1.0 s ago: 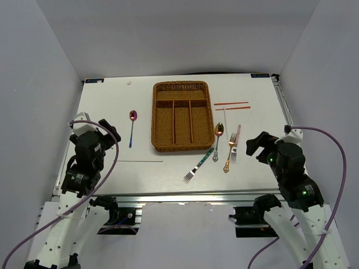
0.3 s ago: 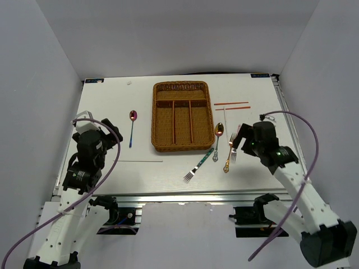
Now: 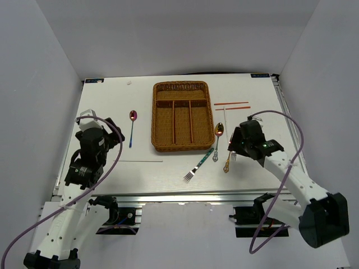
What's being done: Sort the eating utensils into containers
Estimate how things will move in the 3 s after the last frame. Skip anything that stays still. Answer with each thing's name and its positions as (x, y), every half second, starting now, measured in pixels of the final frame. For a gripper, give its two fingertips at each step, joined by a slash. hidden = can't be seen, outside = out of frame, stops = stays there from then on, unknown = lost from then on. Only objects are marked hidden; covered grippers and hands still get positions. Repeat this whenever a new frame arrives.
ornate gold fork: (230, 152) (230, 152) (230, 152) (230, 152) (230, 153) (227, 148) (223, 129)
robot's right gripper: (229, 147)/(240, 150) (228, 154)/(233, 155) (227, 148)/(233, 149) (227, 148)/(232, 149) (227, 148)/(230, 149) (232, 152)/(232, 152) (219, 118)/(219, 118)

